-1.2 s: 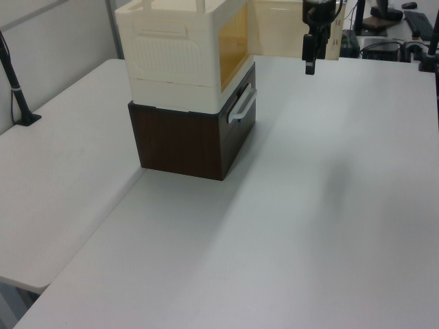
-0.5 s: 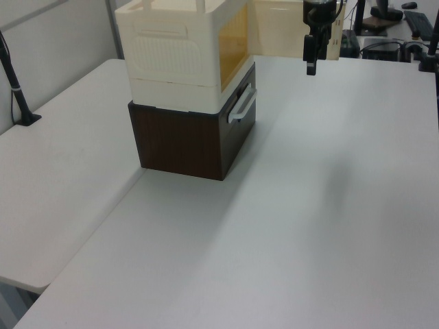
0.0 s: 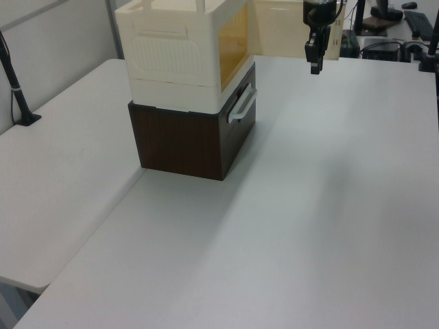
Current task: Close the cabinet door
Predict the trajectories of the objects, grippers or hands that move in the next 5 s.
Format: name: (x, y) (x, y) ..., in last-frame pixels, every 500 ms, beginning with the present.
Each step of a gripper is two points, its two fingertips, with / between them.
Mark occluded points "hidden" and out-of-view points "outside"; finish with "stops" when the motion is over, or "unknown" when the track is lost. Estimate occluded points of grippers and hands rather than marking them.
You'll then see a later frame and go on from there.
cream cabinet door with orange handle: (297, 29) (297, 29) (297, 29) (297, 29) (297, 29) (296, 31) (270, 42) (243, 47) (235, 48) stops
gripper: (317, 70)/(315, 74) (316, 72)/(316, 72) (309, 25)/(309, 25) outside outside outside (306, 11)/(306, 11) (266, 23)/(266, 24) (244, 23)/(244, 23) (237, 26)/(237, 26) (237, 28)/(237, 28)

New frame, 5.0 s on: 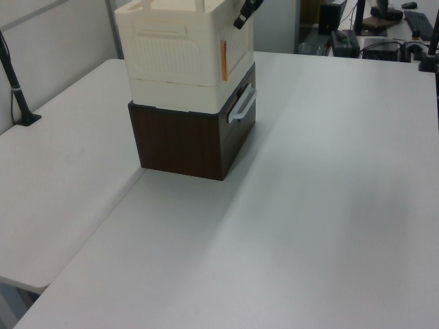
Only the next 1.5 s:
gripper: (237, 27)/(237, 28) (265, 55)/(265, 55) (305, 61)/(305, 62) (314, 54)/(309, 66)

